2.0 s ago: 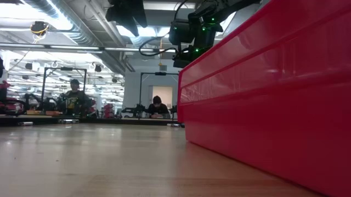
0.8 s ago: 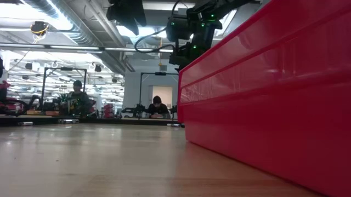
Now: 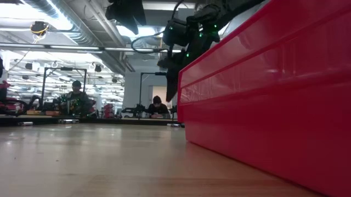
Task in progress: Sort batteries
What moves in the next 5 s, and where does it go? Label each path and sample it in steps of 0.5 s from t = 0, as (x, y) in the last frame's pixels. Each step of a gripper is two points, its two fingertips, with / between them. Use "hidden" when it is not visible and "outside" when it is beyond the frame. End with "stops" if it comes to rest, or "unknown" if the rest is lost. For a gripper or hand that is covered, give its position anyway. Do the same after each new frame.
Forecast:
narrow red plastic bin: (274, 99) (273, 99) (268, 99) stops
black and silver battery: (174, 125) (174, 125) (174, 125) (173, 125) (172, 125) (170, 125) (164, 125) (158, 125) (151, 125) (143, 125) (134, 125)
robot's left gripper: (138, 34)/(144, 26) (138, 34)/(144, 25) (137, 34)/(145, 25) (137, 34)/(145, 25) (137, 34)/(145, 24) (137, 34)/(145, 24) (138, 34)/(145, 24) (142, 28)/(148, 20) (157, 43)/(163, 30) (150, 56)/(160, 42) (148, 52)/(155, 36)
robot's right gripper: (168, 101)/(180, 105) (173, 114)/(185, 115) (181, 117)/(192, 116) (179, 120)/(190, 120) (182, 129)/(193, 128) (188, 130)/(189, 130) (192, 115)/(193, 115) (187, 65)/(188, 67) (213, 35)/(213, 37) (242, 52)/(242, 55) (244, 41)/(248, 49)

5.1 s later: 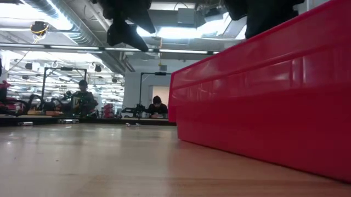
black and silver battery: (133, 125) (122, 125) (107, 124) (93, 124) (76, 124) (59, 124) (42, 124) (36, 124) (33, 124) (33, 124) (37, 124)
robot's left gripper: (147, 50)/(153, 34) (140, 42)/(143, 21) (138, 46)/(144, 27) (149, 63)/(160, 52) (140, 80)/(152, 75) (98, 100)/(110, 102) (79, 103)/(91, 106) (57, 110)/(70, 116) (37, 111)/(49, 117) (35, 119)/(49, 124) (39, 122)/(51, 124)
robot's right gripper: (244, 43)/(249, 52) (228, 32)/(239, 50) (193, 5)/(200, 22) (181, 24)/(185, 37) (185, 42)/(188, 50) (187, 50)/(192, 56) (191, 57)/(197, 62) (195, 60)/(201, 65) stops

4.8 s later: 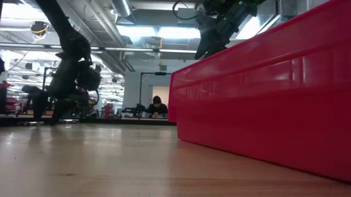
black and silver battery: (33, 124) (41, 124) (52, 119) (63, 113) (82, 99) (133, 56) (154, 30) (174, 22) (187, 20) (188, 18) hidden
robot's left gripper: (37, 121)/(52, 125) (42, 123)/(50, 124) (47, 124)/(50, 124) (55, 122)/(55, 122) (83, 102)/(84, 101) (141, 61)/(141, 61) (154, 31)/(155, 29) (174, 23)/(174, 21) (188, 22)/(188, 20) (187, 21)/(187, 19) (185, 17)/(185, 16)
robot's right gripper: (196, 59)/(201, 65) (196, 60)/(201, 65) (196, 59)/(202, 65) (200, 47)/(204, 54) (218, 46)/(222, 52) (271, 40)/(274, 48) (330, 38)/(328, 49) (333, 43)/(337, 51) (332, 74)/(334, 81) (326, 92)/(330, 96) (316, 94)/(317, 94)

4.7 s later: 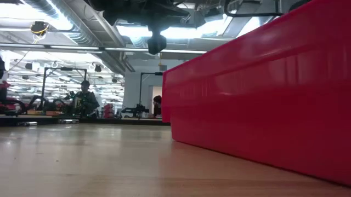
robot's left gripper: (187, 19)/(187, 18) (184, 15)/(184, 13) (176, 18)/(176, 17) (178, 17)/(178, 16) (182, 22)/(182, 21) (183, 24)/(183, 23) (200, 21)/(200, 19) (243, 56)/(243, 55) (245, 77)/(246, 76) (247, 77)/(254, 70) (203, 46)/(214, 33)
robot's right gripper: (328, 94)/(329, 94) (311, 94)/(312, 94) (274, 97)/(274, 97) (270, 102)/(270, 102) (266, 101)/(270, 102) (249, 74)/(261, 78) (243, 35)/(255, 43) (256, 13)/(267, 23) (261, 14)/(271, 24) (264, 16)/(273, 25) (268, 23)/(276, 31)

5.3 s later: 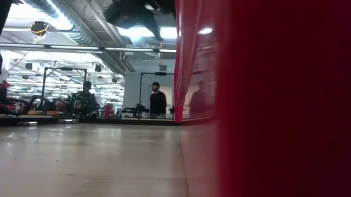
narrow red plastic bin: (266, 96) (266, 96) (266, 96) (266, 96) (181, 93) (160, 89) (156, 93) (152, 98) stops
robot's left gripper: (163, 42)/(180, 29) (166, 64)/(184, 56) (166, 95)/(184, 90) (173, 99)/(181, 97) (174, 100)/(174, 100) (174, 103)/(175, 103) (163, 105)/(163, 105) (159, 106)/(162, 106) (156, 92)/(170, 90) (153, 65)/(169, 60) (141, 35)/(155, 29)
robot's right gripper: (267, 23)/(274, 31) (269, 22)/(274, 30) (272, 23)/(276, 31) (273, 24)/(278, 31) (272, 24)/(277, 31) (272, 24)/(277, 31) (272, 23)/(276, 31) (272, 23)/(276, 31) (272, 23)/(276, 31) (274, 33)/(280, 41) (279, 41)/(290, 49)

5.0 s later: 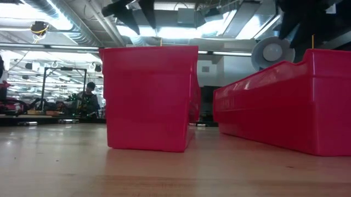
narrow red plastic bin: (151, 99) (151, 99) (151, 99) (154, 99) (159, 99) (164, 99) stops
wide red plastic bin: (302, 105) (300, 104) (298, 104) (294, 104) (290, 103) (285, 103) stops
robot's left gripper: (141, 35)/(155, 29) (132, 62)/(145, 53) (90, 91)/(106, 76) (98, 97)/(115, 76) (107, 94)/(124, 72) (109, 96)/(126, 76) (96, 86)/(112, 73) (110, 77)/(125, 66) (111, 64)/(122, 53) (117, 69)/(125, 61) (135, 62)/(145, 53)
robot's right gripper: (279, 41)/(290, 49) (308, 82)/(309, 82) (325, 104)/(325, 104) (315, 112)/(315, 112) (321, 115)/(321, 115) (279, 112)/(279, 112) (267, 110)/(267, 110) (274, 101)/(274, 101) (241, 66)/(241, 66) (207, 68)/(207, 68) (175, 67)/(175, 67)

